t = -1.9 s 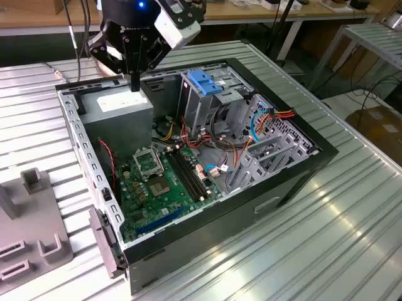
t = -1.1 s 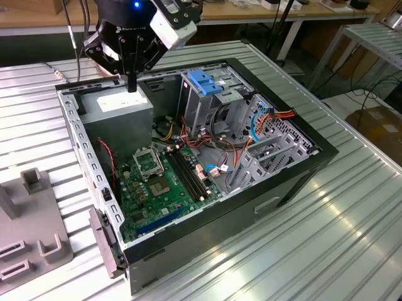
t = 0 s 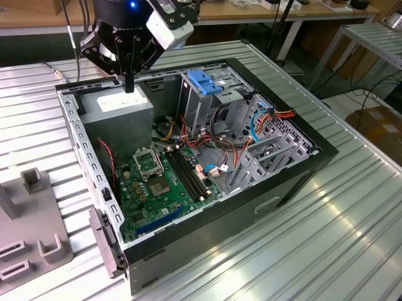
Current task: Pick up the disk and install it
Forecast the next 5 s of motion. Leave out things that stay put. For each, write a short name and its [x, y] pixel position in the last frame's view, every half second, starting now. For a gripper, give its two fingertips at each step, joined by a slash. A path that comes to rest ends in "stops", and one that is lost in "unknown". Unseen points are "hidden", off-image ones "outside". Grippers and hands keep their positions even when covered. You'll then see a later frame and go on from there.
gripper: [130, 90]/[130, 90] [128, 91]/[128, 91] [127, 91]/[127, 91] [126, 91]/[126, 91] [125, 91]/[125, 91] [124, 92]/[123, 92] [123, 92]/[122, 92] [121, 92]/[121, 92] [120, 92]/[120, 92] stops

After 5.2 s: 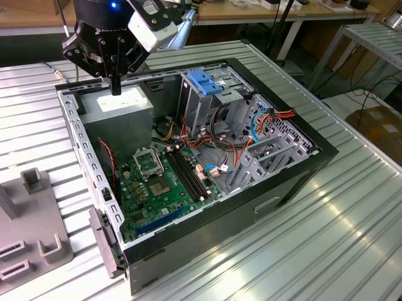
gripper: [117, 93]/[117, 93] [116, 93]/[116, 93] [114, 93]/[114, 94] [113, 94]/[113, 94] [111, 94]/[111, 94] [109, 95]/[109, 95] [107, 95]/[107, 95] [105, 95]/[105, 95] [102, 96]/[102, 96] [96, 97]/[95, 97] [90, 98]/[90, 98]

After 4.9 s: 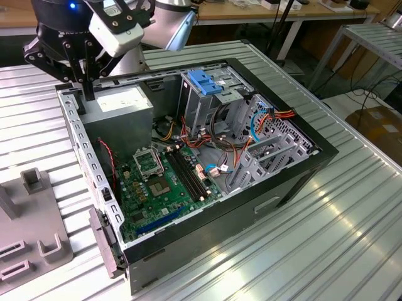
gripper: [91, 98]/[91, 98] [86, 99]/[86, 99] [80, 101]/[80, 101] [73, 102]/[73, 102] [68, 103]/[68, 103] [61, 104]/[61, 104] [54, 106]/[54, 106] [43, 108]/[42, 108] [35, 110]/[35, 110] [27, 111]/[27, 111] [18, 113]/[18, 113]

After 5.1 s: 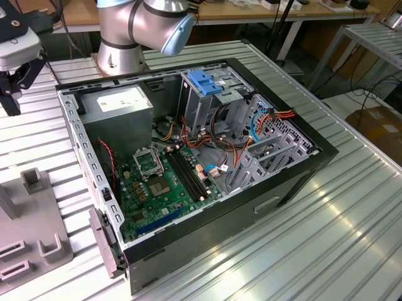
gripper: [16, 114]/[16, 114] [7, 115]/[7, 115] outside outside outside outside outside outside outside outside outside

